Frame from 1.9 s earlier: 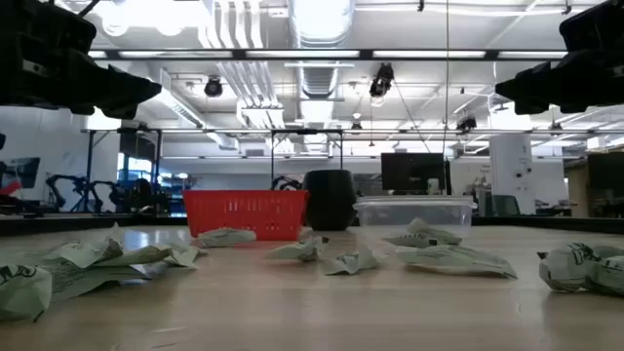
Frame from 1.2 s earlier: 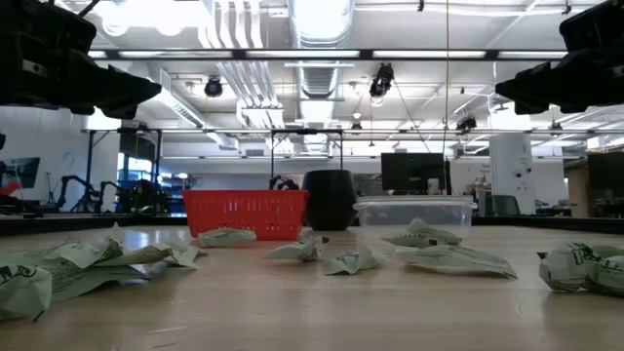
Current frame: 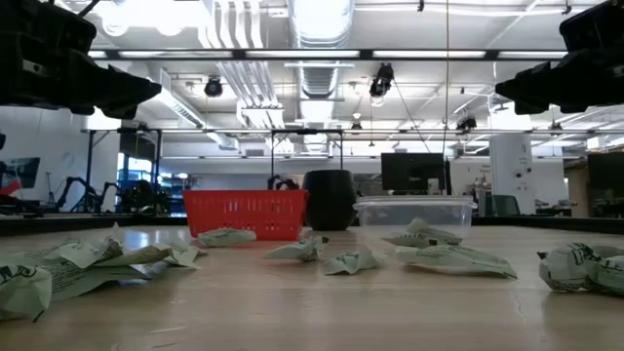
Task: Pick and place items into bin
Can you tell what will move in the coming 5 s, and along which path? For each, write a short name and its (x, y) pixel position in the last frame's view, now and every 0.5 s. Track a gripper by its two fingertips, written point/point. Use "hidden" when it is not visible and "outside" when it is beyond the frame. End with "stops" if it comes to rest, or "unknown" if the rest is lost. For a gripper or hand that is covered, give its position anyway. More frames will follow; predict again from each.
robot's left gripper: (159, 105)/(150, 103) (159, 105)/(150, 103) (159, 105)/(150, 103) (159, 102)/(150, 100) (162, 76)/(154, 67) (164, 77)/(156, 73) (166, 71)/(159, 65) (165, 94)/(156, 87) (170, 113)/(156, 108) (209, 132)/(199, 133) (225, 174)/(218, 180)
robot's right gripper: (503, 89)/(497, 91) (503, 87)/(497, 89) (501, 75)/(496, 78) (501, 69)/(495, 74) (501, 69)/(495, 74) (502, 88)/(497, 93) (496, 78)/(490, 83) (489, 86)/(483, 90) (485, 109)/(480, 112) (486, 115)/(480, 118) (486, 114)/(480, 117)

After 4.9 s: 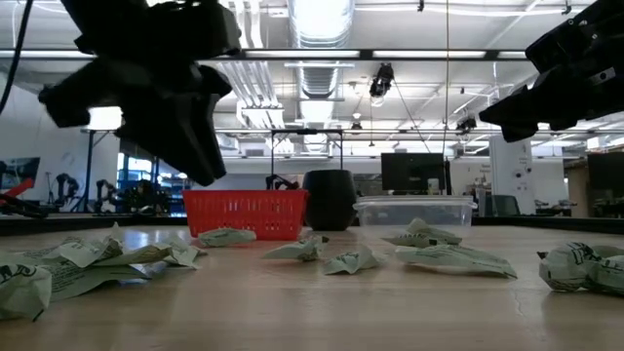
crumpled newspaper wad: (226, 237) (226, 237) (226, 237) (226, 237) (229, 231) (242, 201) (247, 152) (243, 166) (228, 219) (224, 230) (224, 230)
robot's left gripper: (220, 174)/(212, 181) (223, 195)/(218, 200) (227, 214)/(220, 223) (223, 232)/(213, 244) (219, 236)/(216, 241) (235, 208)/(235, 208) (246, 142)/(246, 142) (237, 169)/(237, 169) (234, 174)/(233, 178) (232, 170)/(229, 177) (218, 153)/(215, 157)
robot's right gripper: (486, 114)/(480, 117) (486, 114)/(480, 117) (486, 114)/(480, 117) (486, 115)/(481, 118) (486, 115)/(480, 118) (486, 115)/(481, 118) (486, 116)/(481, 119) (506, 111)/(498, 116) (489, 138)/(481, 139) (453, 229)/(449, 226) (454, 219)/(451, 214)

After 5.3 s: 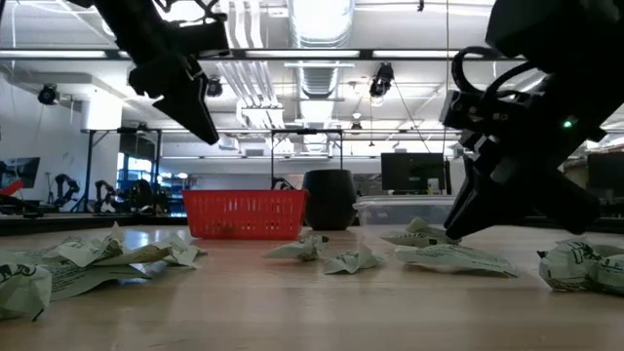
pointed crumpled newspaper scrap: (432, 232) (434, 233) (444, 234) (463, 238) (470, 239) (470, 239) (468, 237) (446, 207) (418, 170) (416, 199) (413, 221)
robot's left gripper: (215, 138)/(214, 140) (213, 142)/(211, 144) (213, 142)/(211, 145) (213, 142)/(211, 145) (213, 142)/(211, 145) (213, 142)/(211, 145) (213, 142)/(211, 145) (213, 142)/(211, 145) (214, 142)/(212, 144) (214, 142)/(212, 144) (200, 135)/(194, 137)
robot's right gripper: (450, 233)/(449, 228) (449, 232)/(448, 227) (460, 246)/(458, 242) (490, 235)/(484, 230) (478, 239)/(466, 226) (477, 246)/(465, 236) (475, 246)/(473, 244) (450, 207)/(450, 207) (424, 173)/(424, 173) (427, 190)/(427, 186) (433, 157)/(431, 151)

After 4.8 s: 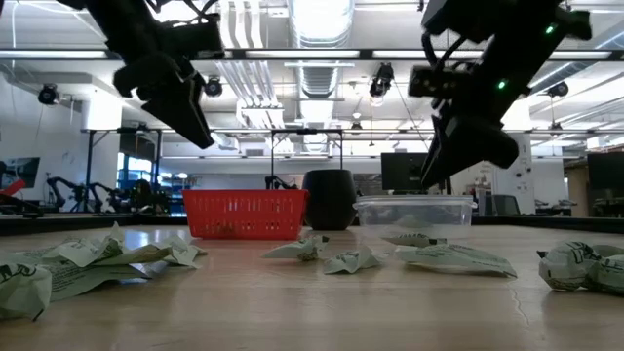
small crumpled newspaper scrap: (64, 248) (64, 248) (53, 246) (60, 246) (62, 247) (68, 246) (74, 246) (80, 245) (83, 245) (77, 244) (156, 174)
crumpled newspaper scrap: (107, 240) (107, 240) (109, 242) (113, 240) (114, 240) (119, 242) (125, 244) (132, 239) stops
robot's left gripper: (209, 142)/(205, 144) (168, 144)/(153, 146) (112, 224)/(83, 232) (128, 224)/(106, 234) (136, 200)/(111, 207) (99, 231)/(59, 238) (99, 241)/(70, 252) (103, 218)/(73, 224) (97, 240)/(65, 249) (84, 242)/(82, 243) (162, 162)/(161, 162)
robot's right gripper: (426, 182)/(425, 174) (469, 139)/(461, 134) (493, 144)/(480, 139) (489, 140)/(479, 136) stops

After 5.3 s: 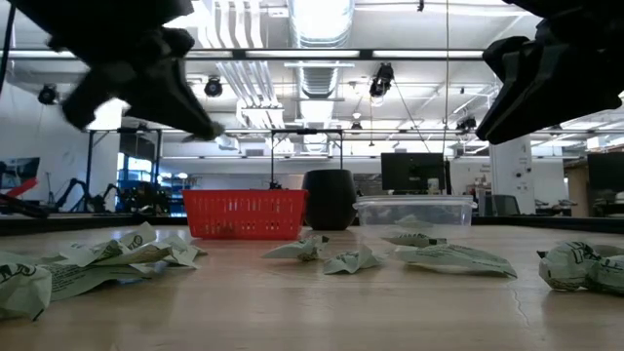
small crumpled newspaper scrap: (204, 133) (229, 168) (228, 229) stops
robot's left gripper: (213, 131)/(213, 132) (234, 164)/(234, 165) (227, 164)/(223, 170) (179, 151)/(171, 153) (150, 196)/(140, 200) (125, 245)/(112, 252) (136, 230)/(118, 240) (144, 207)/(134, 210) (151, 220)/(136, 227) (146, 236)/(129, 244) (140, 241)/(132, 244)
robot's right gripper: (487, 140)/(480, 137) (487, 141)/(480, 138) (491, 149)/(483, 146) (492, 152)/(484, 149) (491, 151)/(484, 148) (490, 150)/(482, 147) stops

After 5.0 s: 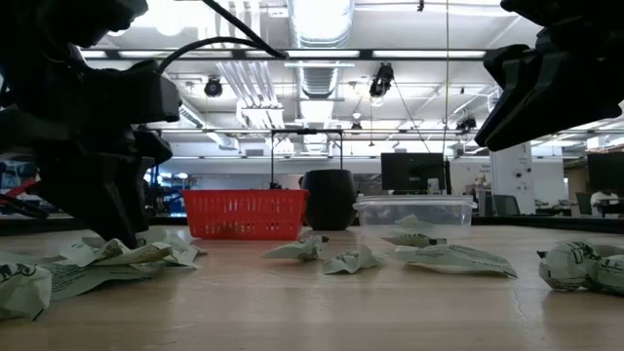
crumpled newspaper scrap: (125, 242) (137, 231) (197, 185) (235, 168) (238, 194) (241, 219) (242, 229) stops
flat printed newspaper scrap: (412, 241) (412, 241) (412, 241) (412, 241) (412, 241) (412, 241) (412, 241) (412, 241) (410, 241) (410, 242) (408, 229)
robot's left gripper: (140, 241)/(132, 244) (148, 231)/(148, 231) (221, 168)/(221, 168) (241, 160)/(241, 160) (241, 171)/(241, 172) (243, 166)/(241, 173) (222, 122)/(217, 125) (178, 54)/(164, 53) (167, 41)/(151, 38) stops
robot's right gripper: (487, 146)/(479, 144) (487, 146)/(479, 144) (487, 148)/(480, 145) (489, 152)/(482, 149) (489, 152)/(481, 149) (482, 139)/(474, 138) (448, 186)/(440, 181) (426, 221)/(415, 212) (425, 247)/(416, 236) (420, 249)/(414, 241) (414, 233)/(414, 232)

